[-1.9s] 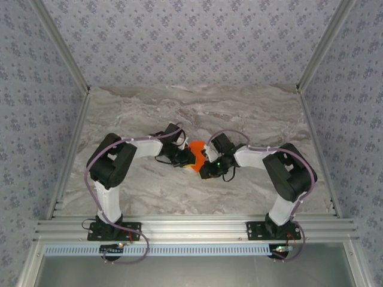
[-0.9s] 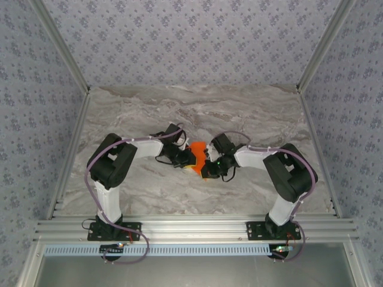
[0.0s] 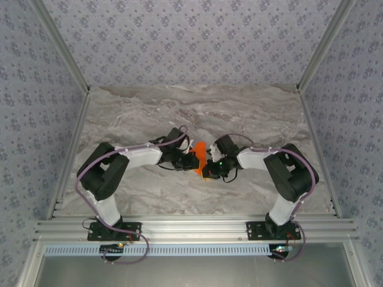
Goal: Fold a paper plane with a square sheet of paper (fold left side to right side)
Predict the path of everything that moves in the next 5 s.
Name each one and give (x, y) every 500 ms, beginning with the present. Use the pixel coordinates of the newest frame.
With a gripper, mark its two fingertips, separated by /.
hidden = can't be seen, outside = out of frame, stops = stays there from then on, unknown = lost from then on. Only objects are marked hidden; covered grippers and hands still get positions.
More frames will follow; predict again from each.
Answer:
robot's left gripper: (198, 168)/(199, 167) (201, 170)/(201, 170) (199, 170)/(199, 170) (188, 160)/(188, 160) (189, 156)/(189, 156) (193, 163)/(193, 163) (193, 164)/(193, 163) (188, 156)/(192, 155) (177, 157)/(184, 154) (178, 158)/(185, 154) (189, 155)/(194, 153)
robot's right gripper: (203, 177)/(203, 177) (203, 178)/(203, 178) (203, 178)/(203, 178) (203, 178)/(203, 178) (203, 178)/(203, 178) (204, 178)/(204, 178) (208, 180)/(208, 180) (211, 172)/(217, 173) (199, 158)/(204, 158) (202, 158)/(202, 158) (202, 158)/(204, 157)

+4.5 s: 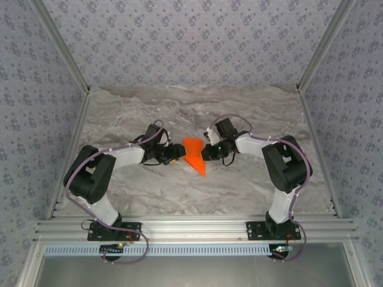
robot's left gripper: (178, 159)/(186, 154) (190, 155)/(194, 152) (192, 154)/(196, 151) (192, 151)/(196, 148) (193, 152)/(195, 149) (190, 152)/(195, 148) (181, 146)/(188, 141) (186, 158)/(191, 154) (191, 156)/(197, 152) stops
robot's right gripper: (202, 158)/(202, 158) (203, 158)/(206, 157) (196, 164)/(204, 160) (195, 167)/(203, 163) (195, 167)/(202, 163) (197, 166)/(200, 165) (201, 169)/(202, 169) (201, 165)/(202, 165) (200, 167)/(201, 167) (200, 167)/(202, 167) (203, 159)/(207, 160)

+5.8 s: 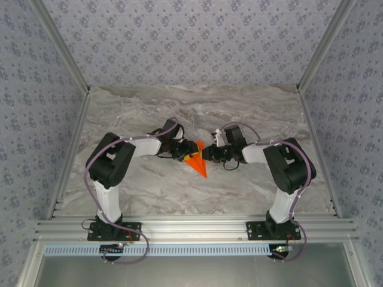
robot's left gripper: (192, 156)/(197, 153) (192, 156)/(197, 153) (192, 156)/(197, 153) (190, 155)/(195, 152) (196, 148)/(199, 146) (196, 151)/(199, 149) stops
robot's right gripper: (200, 156)/(202, 157) (202, 157)/(202, 157) (203, 159)/(203, 159) (204, 159)/(204, 159) (203, 159)/(203, 159) (203, 159)/(203, 159) (204, 157)/(207, 157) (195, 161)/(198, 161) (197, 169)/(200, 169) (198, 170)/(202, 171) (199, 172)/(202, 172)

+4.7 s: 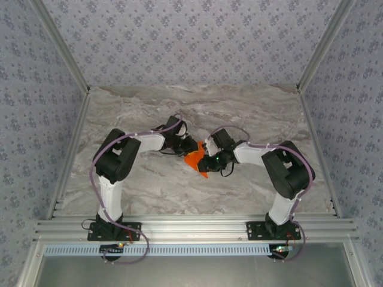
robot's left gripper: (196, 152)/(198, 151) (195, 152)/(197, 151) (196, 153)/(198, 152) (196, 153)/(198, 152) (196, 153)/(198, 152) (196, 153)/(198, 152) (194, 154)/(195, 154) (203, 160)/(203, 160) (203, 162)/(203, 162) (198, 155)/(198, 155) (190, 141)/(190, 141)
robot's right gripper: (198, 171)/(202, 171) (200, 173)/(202, 173) (202, 176)/(204, 176) (205, 179)/(207, 179) (206, 176)/(207, 176) (203, 172)/(203, 172) stops

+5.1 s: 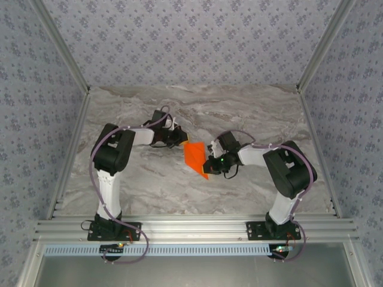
orange folded paper: (196, 157) (196, 157) (197, 157) (197, 156) (198, 154) (199, 148) (200, 139) (201, 131) (206, 143) (202, 158) (202, 162)
robot's left gripper: (188, 140)/(188, 140) (170, 133)/(175, 129) (186, 151)/(192, 147) (190, 150)/(195, 147) (198, 142)/(198, 142) (198, 109)/(198, 109) (199, 110)/(199, 110) (184, 119)/(190, 115) (136, 132)/(149, 129) (131, 135)/(145, 131) (141, 140)/(155, 134)
robot's right gripper: (204, 173)/(204, 173) (201, 166)/(207, 166) (213, 154)/(225, 153) (219, 154)/(233, 154) (224, 153)/(236, 156) (213, 153)/(218, 155) (201, 142)/(202, 141) (203, 142)/(203, 142) (212, 150)/(212, 150) (209, 161)/(210, 159) (192, 180)/(205, 163)

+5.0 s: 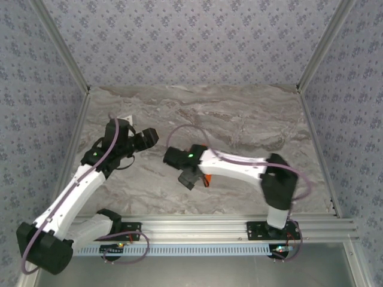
orange folded paper: (202, 162) (202, 163) (203, 163) (199, 156) (197, 154) (198, 157) (201, 161) stops
robot's left gripper: (141, 140)/(155, 134) (177, 155)/(188, 150) (190, 157)/(197, 153) (194, 150)/(194, 150) (191, 146)/(191, 146) (190, 147)/(190, 147) (176, 147)/(184, 147) (192, 175)/(203, 182) (198, 173)/(210, 180) (197, 174)/(206, 179) (200, 176)/(203, 178)
robot's right gripper: (192, 180)/(205, 163) (209, 156)/(226, 154) (215, 153)/(228, 155) (213, 156)/(223, 156) (205, 149)/(209, 149) (205, 150)/(205, 150) (209, 159)/(209, 159) stops

